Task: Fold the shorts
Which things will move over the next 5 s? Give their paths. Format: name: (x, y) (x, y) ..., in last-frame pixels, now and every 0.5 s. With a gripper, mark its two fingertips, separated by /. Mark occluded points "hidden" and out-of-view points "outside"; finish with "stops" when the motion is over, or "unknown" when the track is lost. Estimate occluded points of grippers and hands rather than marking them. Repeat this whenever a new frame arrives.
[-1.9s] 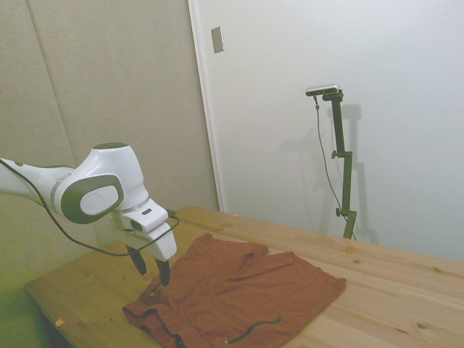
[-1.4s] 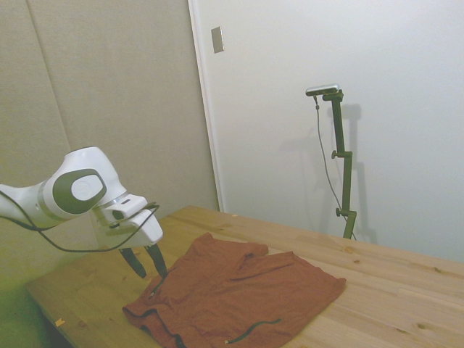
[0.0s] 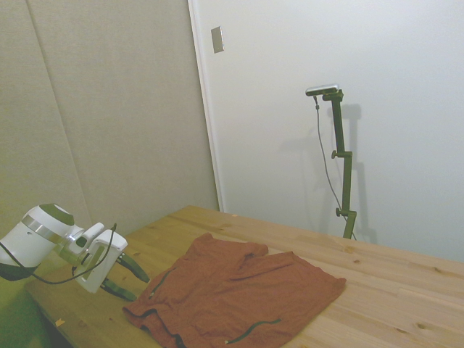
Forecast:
rust-red shorts: (231, 296) (231, 296) (231, 296) (231, 296) (232, 296) (233, 296) (235, 294) (239, 295) (245, 297) (250, 299) (251, 300)
gripper: (145, 280)/(133, 297) (153, 284)/(141, 301) (148, 283)/(136, 301) (145, 294)/(137, 305) (143, 303)/(141, 307) (152, 301)/(152, 301) (163, 265)/(163, 265) (170, 248)/(170, 248) (197, 264)/(197, 264) (218, 315)/(218, 315) (216, 318)/(212, 314)

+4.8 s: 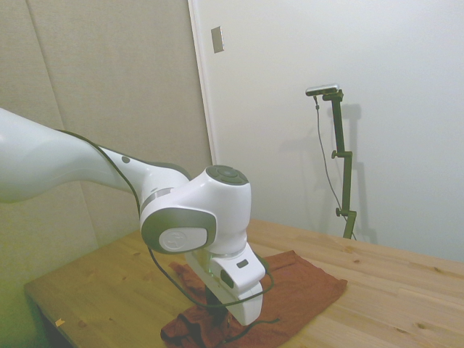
gripper: (216, 319)/(215, 318) (217, 344)/(206, 327) (221, 333)/(200, 306) (202, 271)/(178, 265) (182, 271)/(161, 283) (191, 247)/(177, 266) (190, 256)/(175, 274) (199, 258)/(184, 275) (206, 259)/(193, 273) (204, 266)/(197, 273) (202, 272)/(201, 273)

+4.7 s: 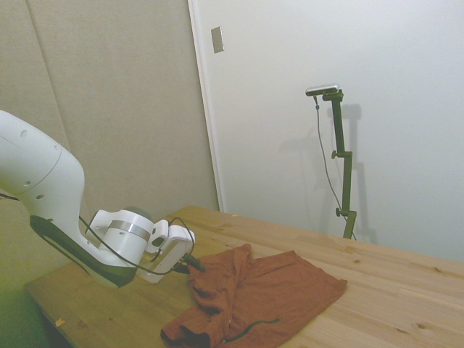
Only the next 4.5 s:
rust-red shorts: (254, 299) (255, 299) (257, 299) (261, 300) (266, 302) (271, 305) (275, 307) stops
gripper: (204, 269)/(199, 274) (202, 272)/(201, 272) (226, 246)/(226, 246) (272, 246)/(272, 246) (301, 243)/(301, 243) (312, 255)/(312, 255) (327, 265)/(327, 265) (345, 279)/(341, 275) (339, 270)/(323, 257) (240, 230)/(217, 217)

